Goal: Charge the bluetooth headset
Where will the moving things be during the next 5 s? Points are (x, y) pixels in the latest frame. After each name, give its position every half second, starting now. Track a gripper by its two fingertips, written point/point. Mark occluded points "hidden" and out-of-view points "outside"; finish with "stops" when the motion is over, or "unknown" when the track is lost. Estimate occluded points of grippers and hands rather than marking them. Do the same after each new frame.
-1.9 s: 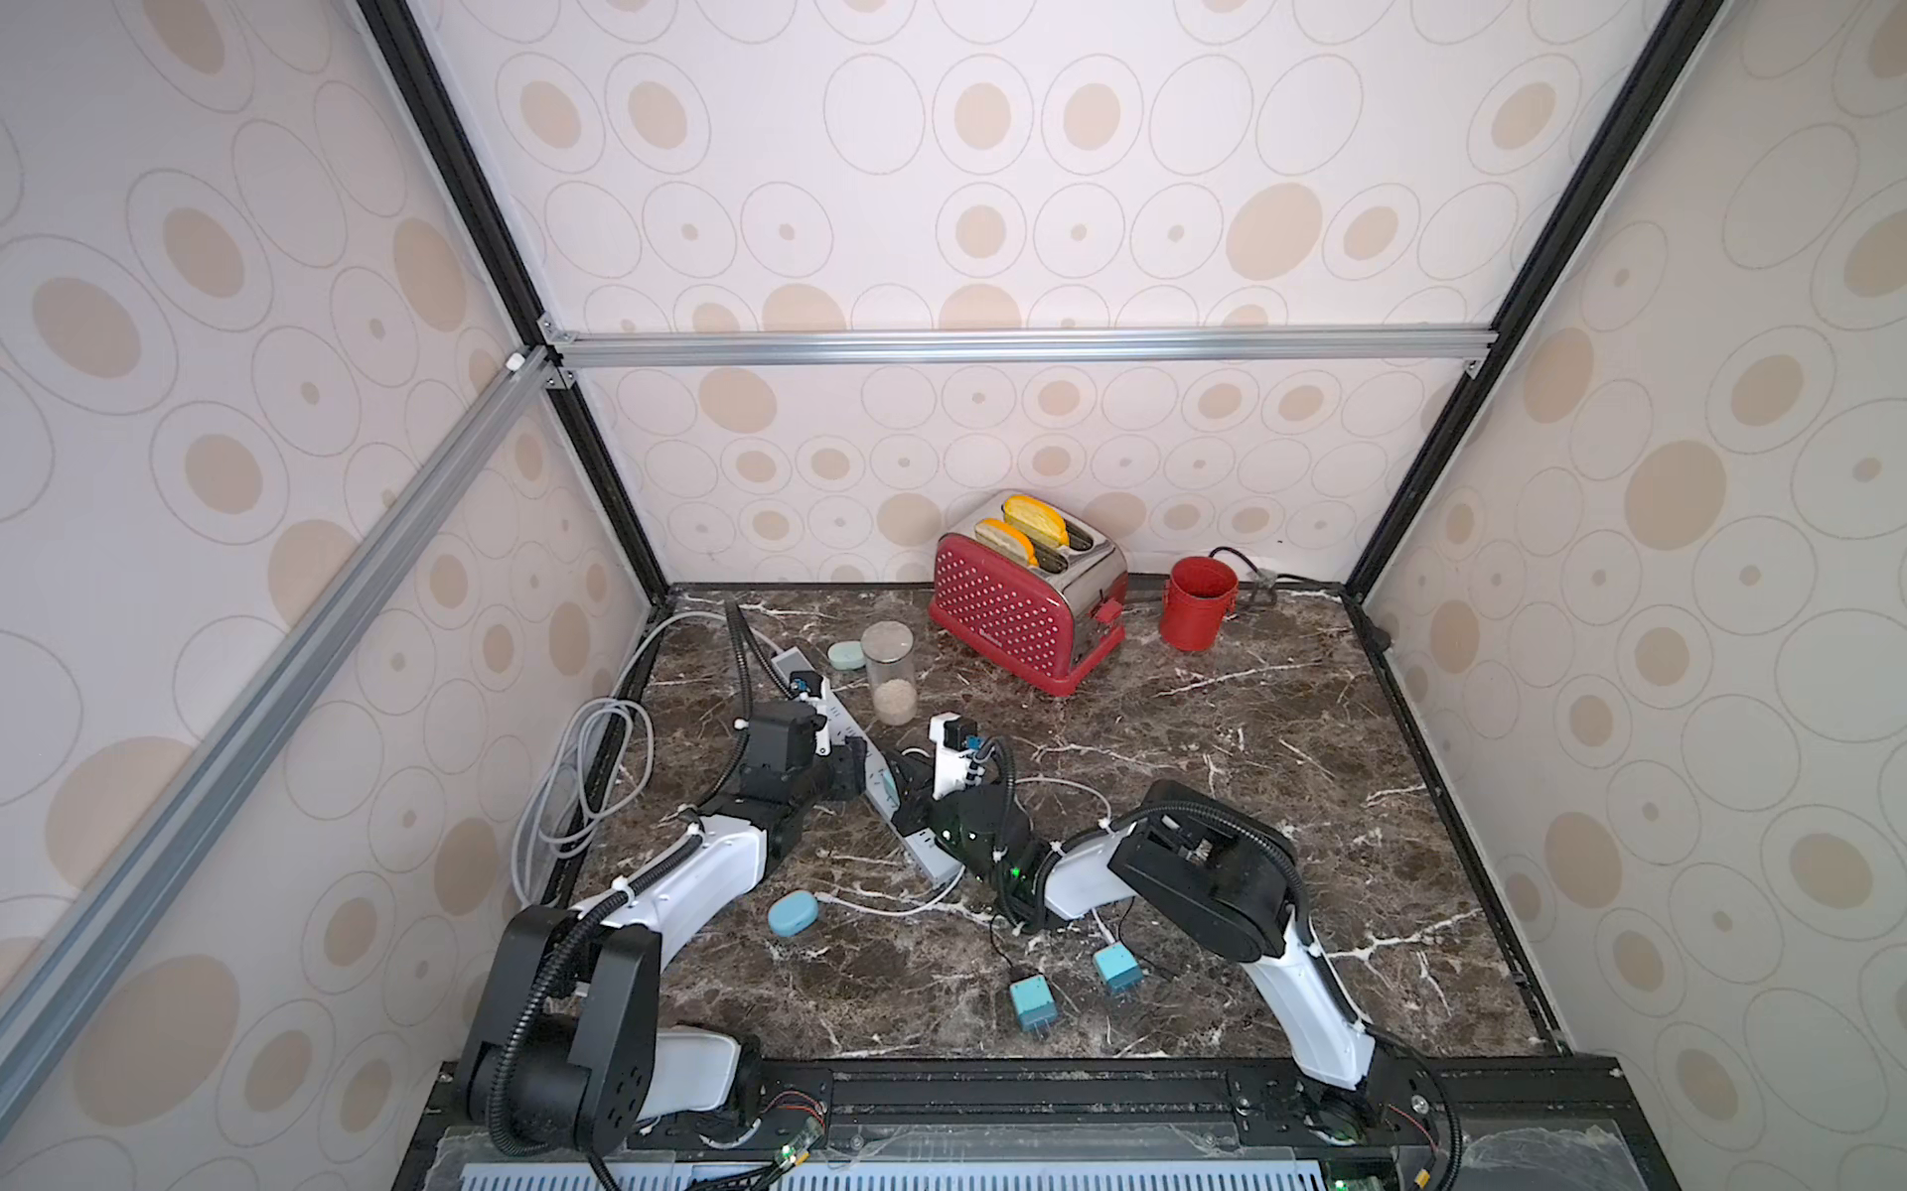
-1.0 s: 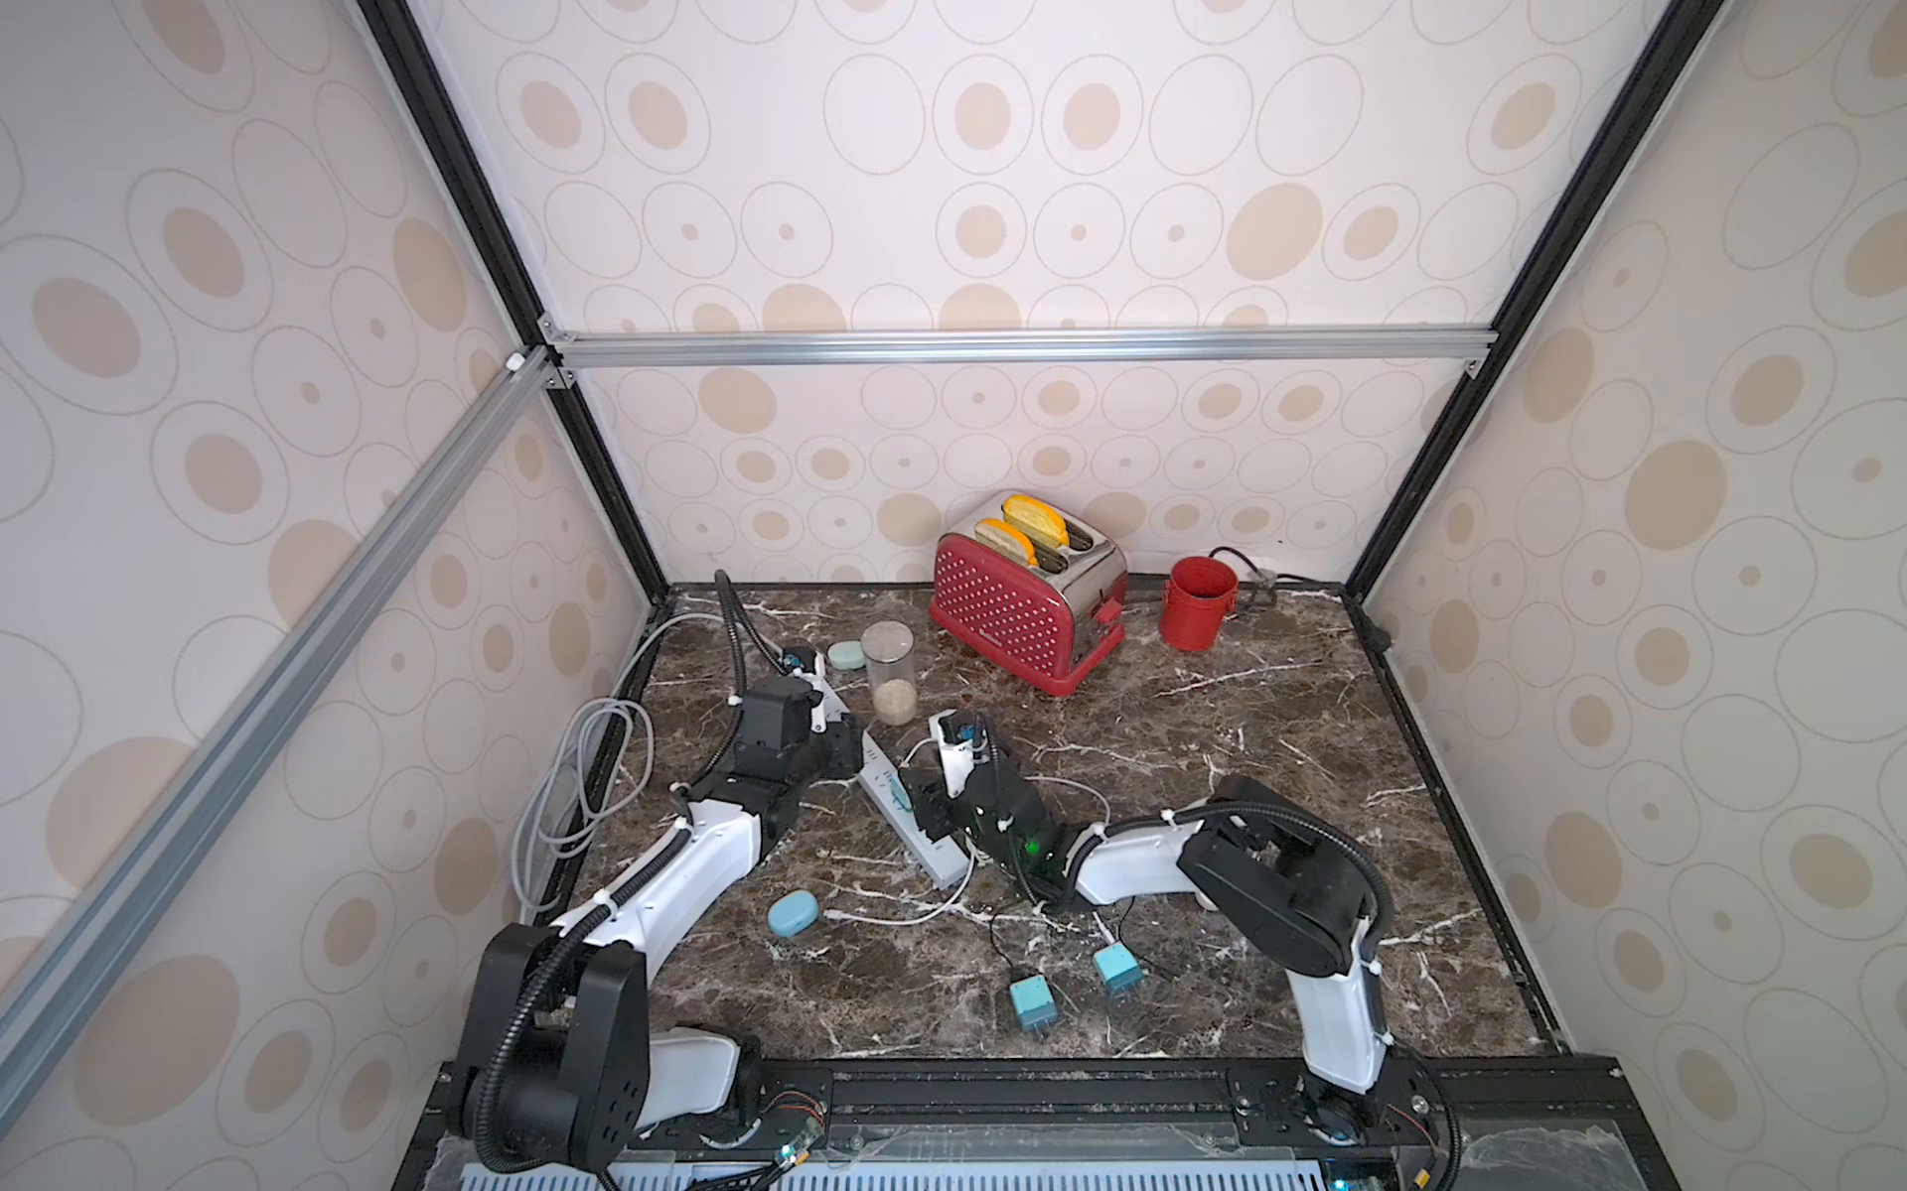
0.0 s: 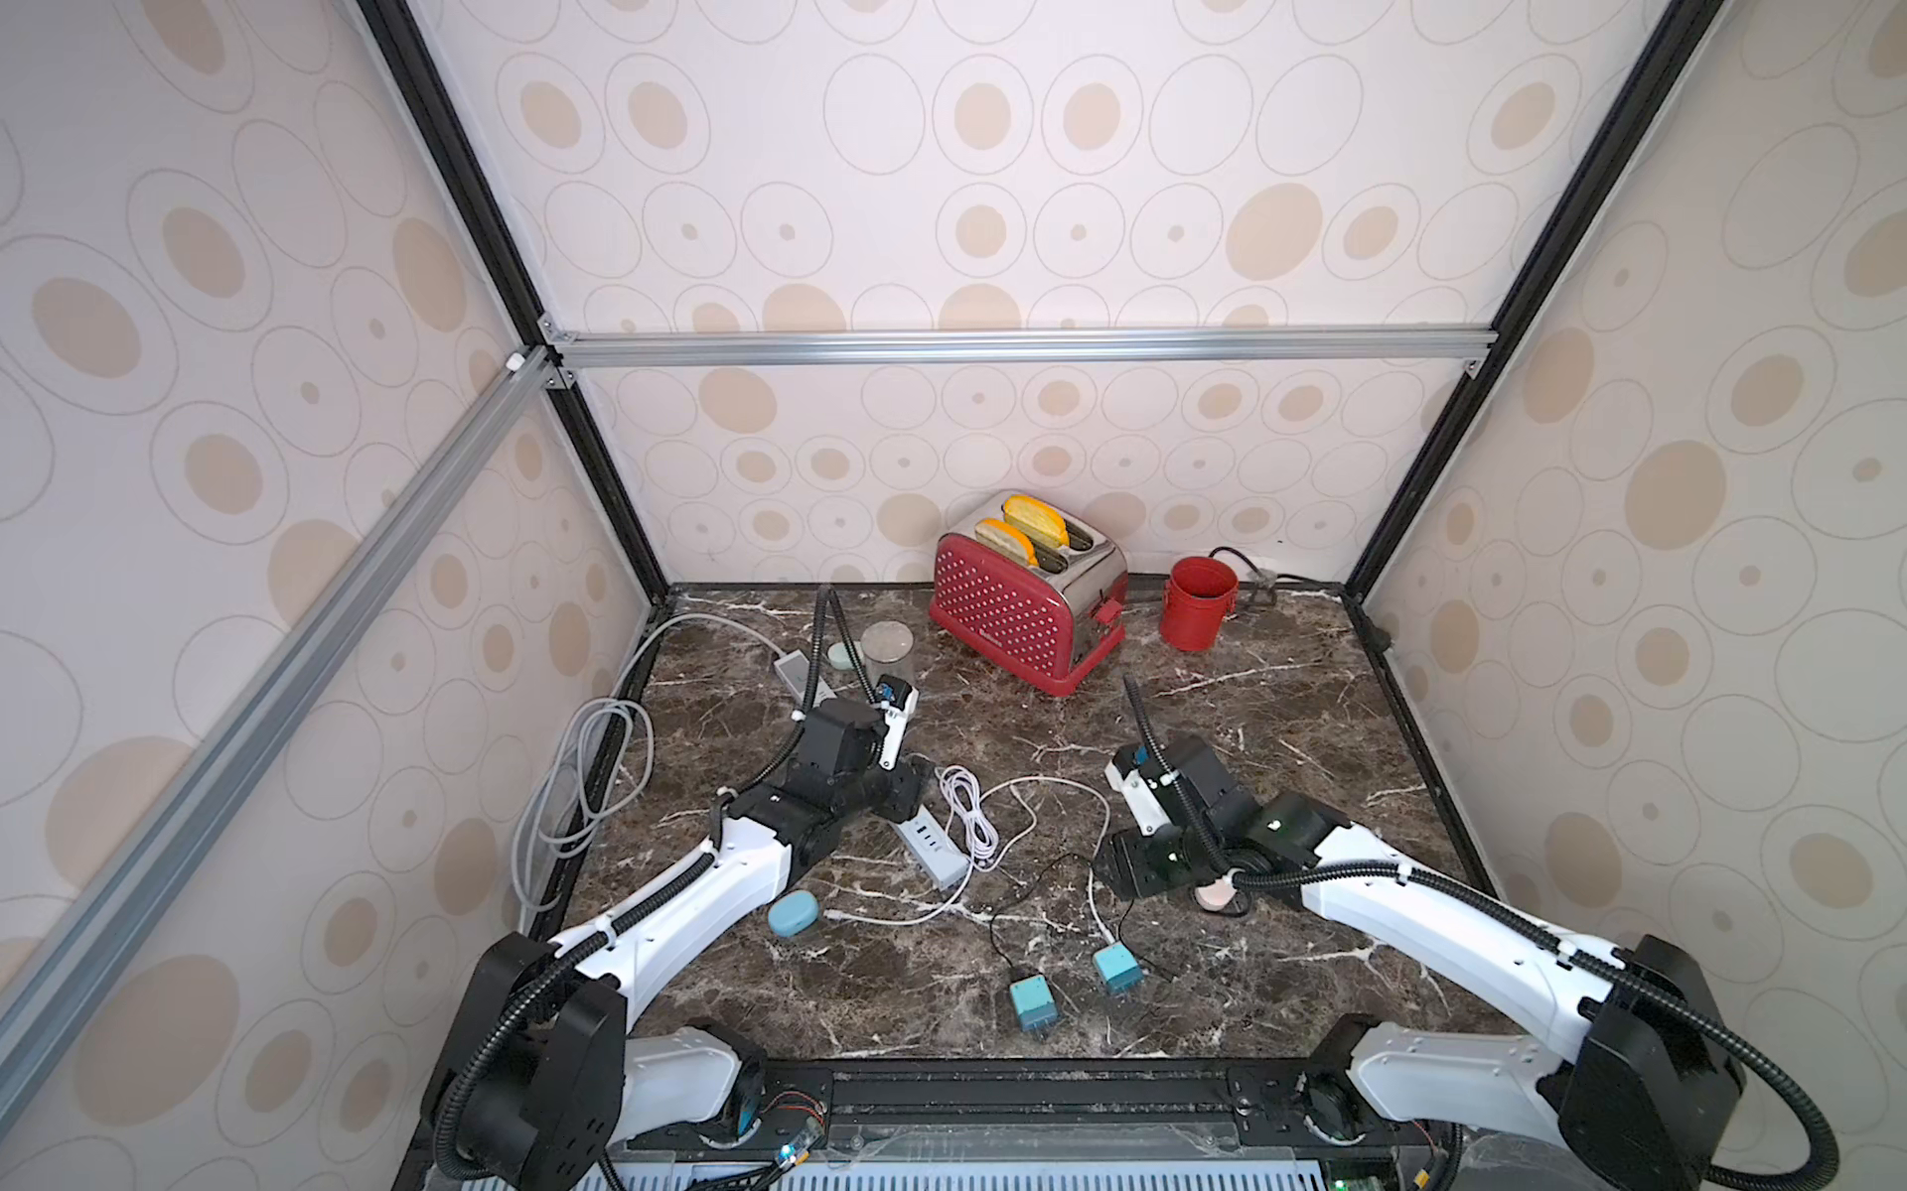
teal charger with white cable: (1117, 968) (1117, 968) (1117, 968) (1117, 968) hidden hidden (1033, 738) (1012, 689) (1007, 679) (1002, 669) (996, 659)
robot's left gripper: (888, 751)/(932, 768) (902, 755)/(944, 776) (902, 759)/(943, 779) (899, 762)/(941, 781) (896, 764)/(938, 783) (915, 744)/(960, 769) (933, 707)/(983, 742) (968, 707)/(1012, 743) (964, 680)/(1008, 705) (984, 679)/(1021, 699) (984, 665)/(1011, 678)
robot's right gripper: (1090, 870)/(1129, 858) (1096, 951)/(1123, 941) (1093, 969)/(1127, 961) (1091, 976)/(1131, 969) (1086, 978)/(1122, 971) (1030, 863)/(1055, 857) (1007, 722)/(1030, 721) (991, 682)/(1010, 686) (987, 676)/(1005, 682) stops

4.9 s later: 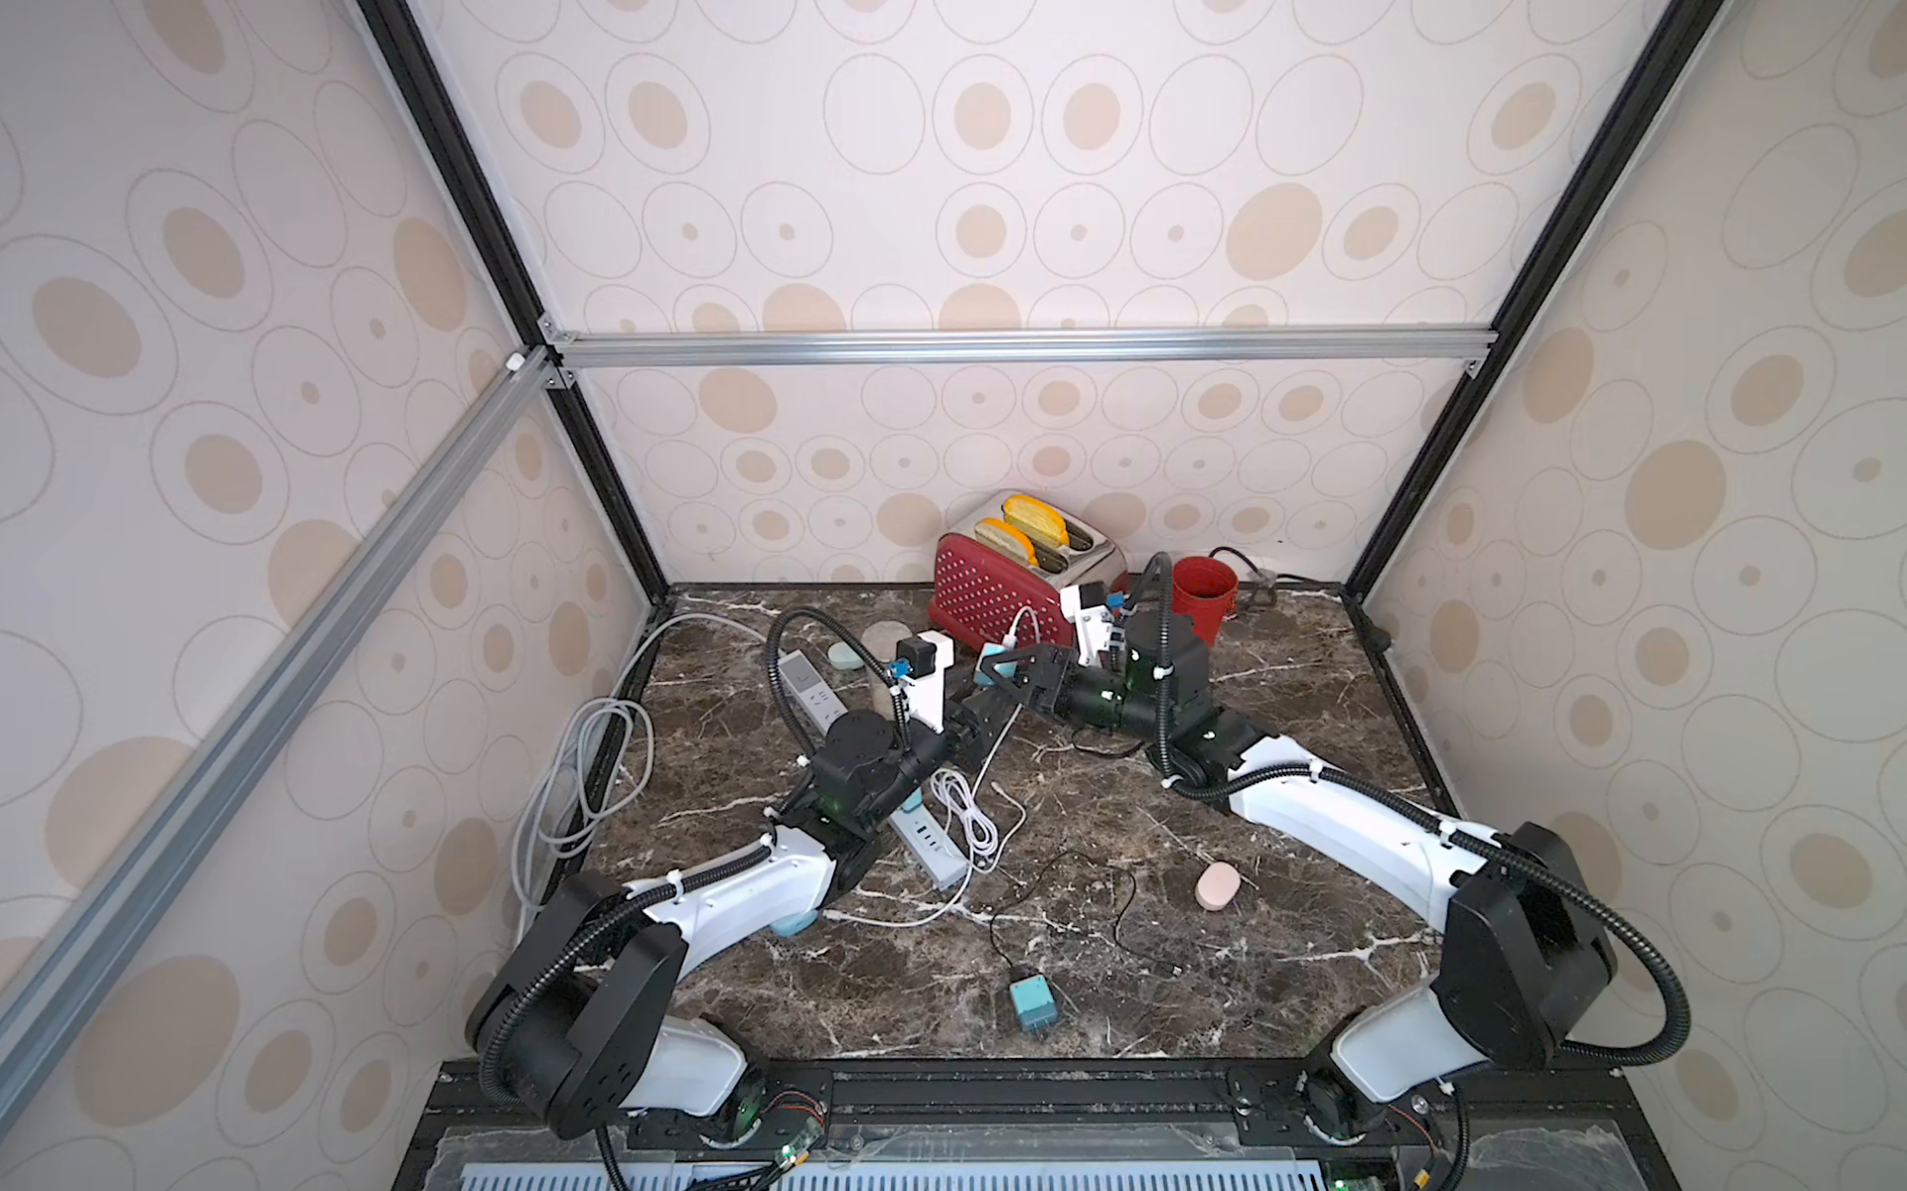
teal charger with white cable: (998, 661) (989, 652) (968, 643) (1001, 655) (1008, 656) (1015, 657) (1020, 657) (1022, 655) (980, 662) (914, 676) hidden
robot's left gripper: (984, 667)/(1012, 681) (980, 658)/(999, 666) (957, 649)/(976, 655) (993, 661)/(1006, 669) (1009, 667)/(1019, 675) (1016, 663)/(1024, 670) (1020, 661)/(1028, 669) (1022, 661)/(1032, 672) (905, 631)/(948, 644) (780, 717)/(832, 705) (755, 780)/(805, 763)
robot's right gripper: (982, 665)/(996, 673) (980, 662)/(1002, 673) (1049, 670)/(1065, 662) (1039, 705)/(1040, 685) (1036, 680)/(1034, 663) (1032, 663)/(1033, 648) (1031, 658)/(1029, 646) (1031, 664)/(1028, 654) (998, 656)/(1004, 648) (892, 665)/(904, 657) (858, 690)/(872, 681)

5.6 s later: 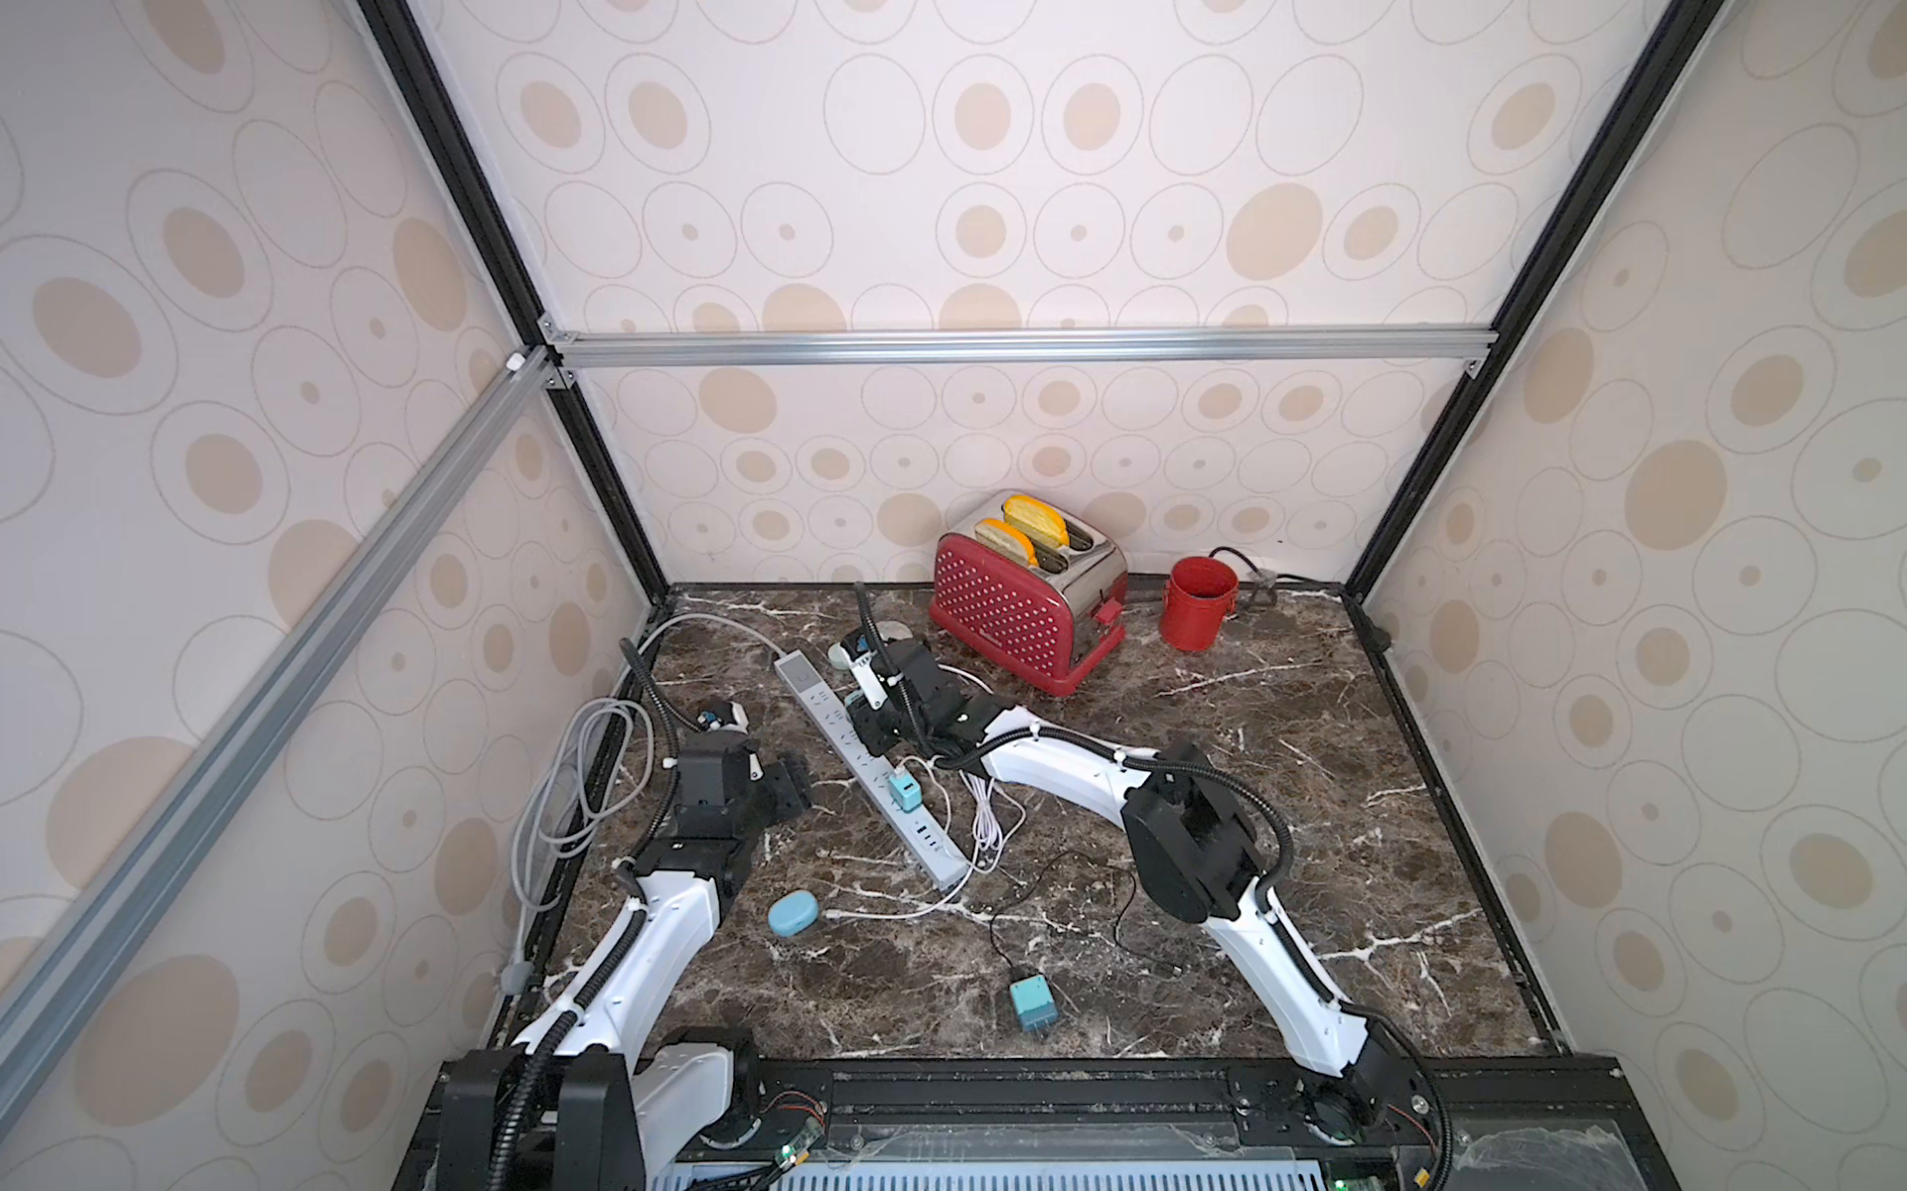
robot's left gripper: (752, 779)/(799, 761) (750, 777)/(797, 758) (750, 777)/(797, 759) (750, 777)/(797, 759) (750, 777)/(797, 760) (750, 778)/(797, 760) (750, 779)/(797, 761) (751, 779)/(797, 761) (753, 773)/(798, 753) (745, 739)/(791, 718) (793, 701)/(840, 704)
robot's right gripper: (848, 704)/(861, 694) (827, 689)/(841, 680) (822, 685)/(836, 676) (827, 691)/(841, 683) (830, 696)/(845, 688) (827, 694)/(842, 687) (826, 699)/(840, 692) (826, 703)/(840, 696) (824, 701)/(837, 693) (838, 747)/(872, 720) (937, 681)/(970, 660)

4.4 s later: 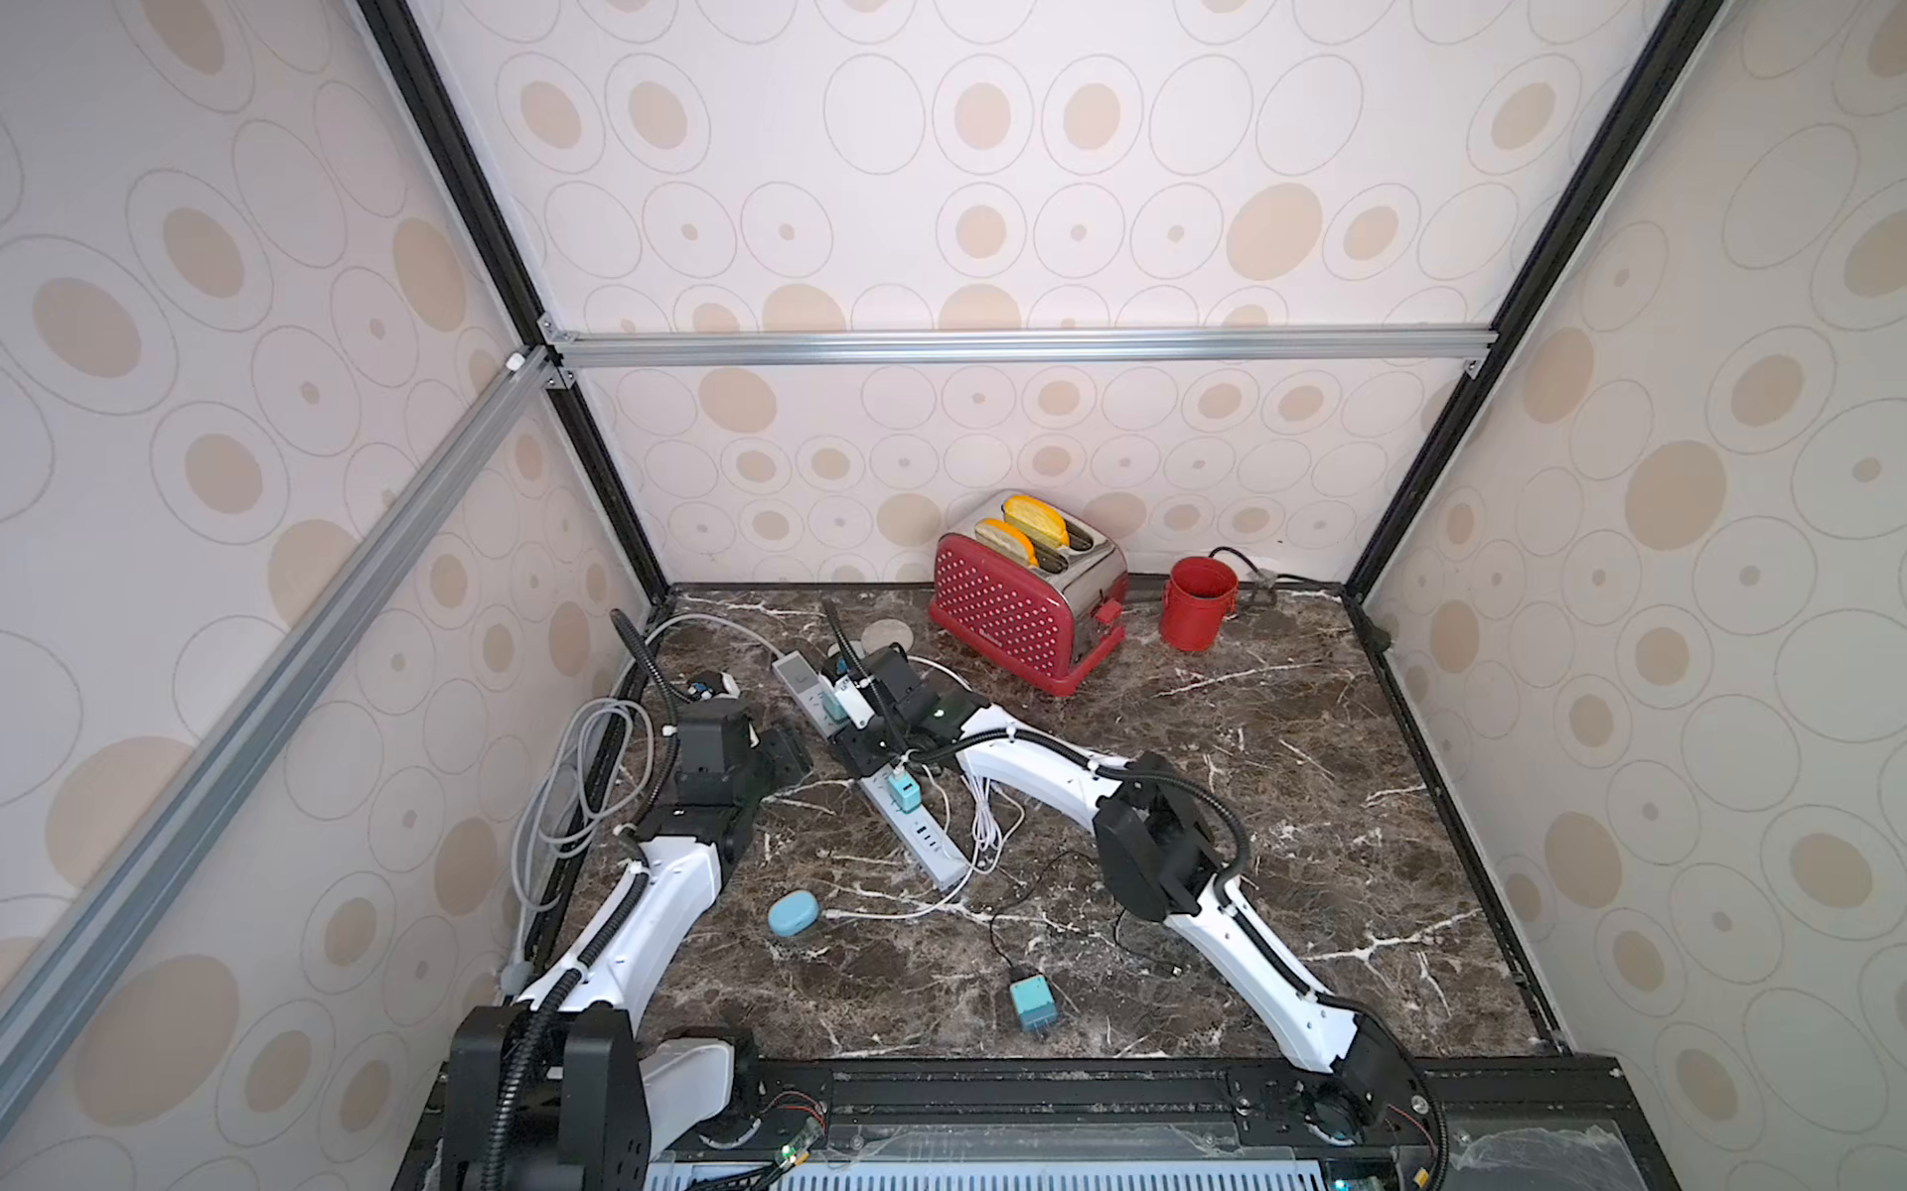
white power strip: (870, 768) (870, 768) (870, 768) (870, 768) (870, 768) (870, 768) (870, 768) (870, 768) (870, 768) (863, 784) (855, 804)
robot's left gripper: (749, 748)/(794, 726) (780, 709)/(827, 704) (814, 687)/(858, 712) (806, 682)/(841, 721) (812, 678)/(844, 717) (822, 670)/(847, 706) (837, 681)/(852, 707) (838, 687)/(851, 708) (833, 691)/(847, 711) (822, 700)/(838, 719) (794, 732)/(817, 746)
robot's right gripper: (830, 746)/(862, 721) (907, 685)/(941, 661) (1016, 695)/(1046, 681) (1049, 697)/(1076, 686) stops

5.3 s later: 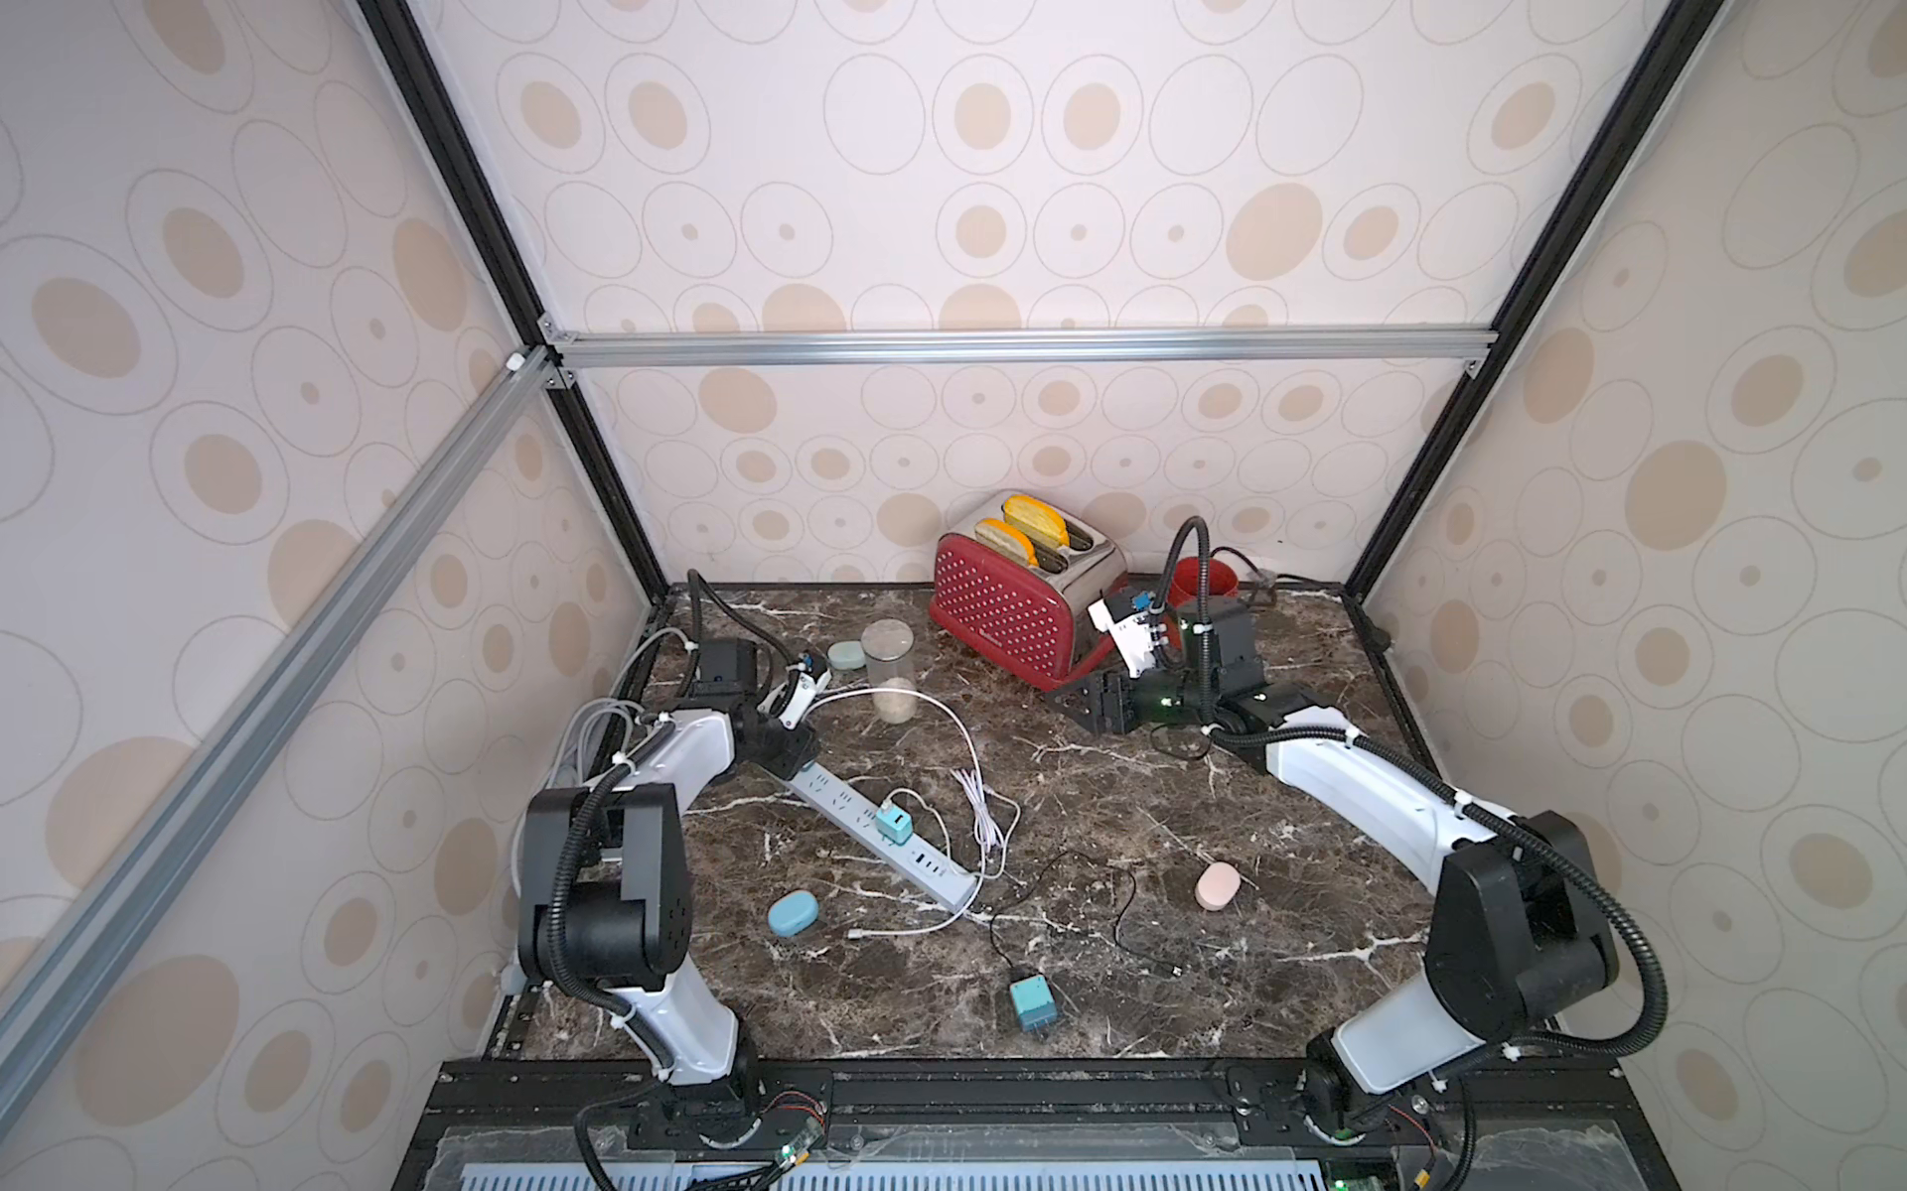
robot's right gripper: (1047, 697)/(1071, 685) (979, 819)/(1006, 786) (939, 885)/(967, 846) (941, 875)/(971, 836) (942, 875)/(972, 837) (947, 872)/(977, 834) (943, 847)/(973, 809) (948, 827)/(978, 791) (936, 805)/(966, 767) (935, 791)/(966, 753) (943, 778)/(974, 743)

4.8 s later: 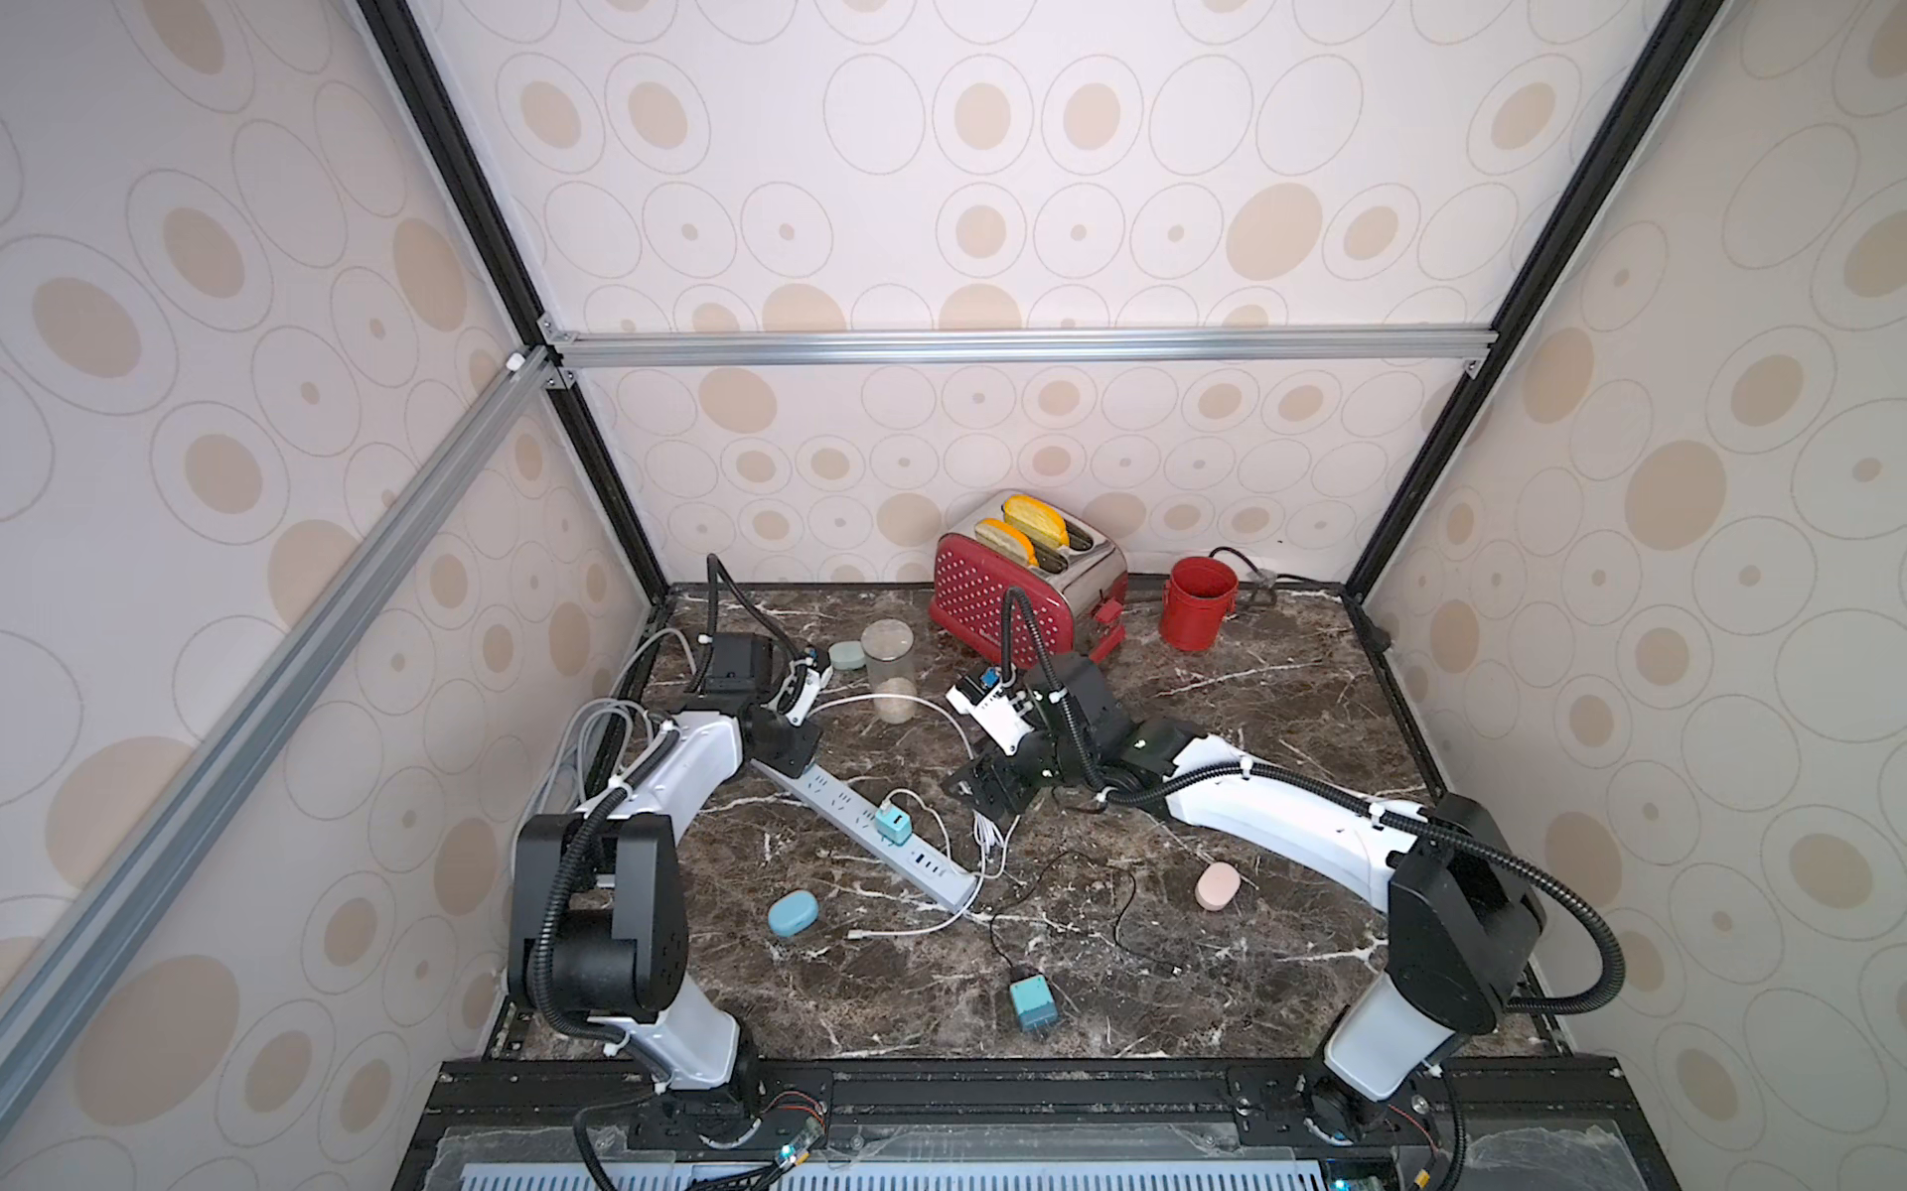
robot's left gripper: (794, 755)/(798, 757) (787, 757)/(795, 761) (728, 729)/(780, 746) (736, 719)/(790, 720) (734, 764)/(785, 753) (783, 787)/(829, 782) (786, 792)/(830, 786) (780, 798)/(827, 790) (766, 802)/(817, 792) (744, 800)/(795, 787) (750, 808)/(801, 795)
robot's right gripper: (940, 784)/(971, 748) (944, 777)/(975, 741) (962, 781)/(997, 744) (1004, 761)/(1035, 732) (1032, 817)/(1062, 796) (1025, 833)/(1049, 825) (991, 898)/(1000, 878) (928, 932)/(929, 903) (886, 957)/(887, 919) (867, 941)/(870, 915) (866, 933)/(866, 933)

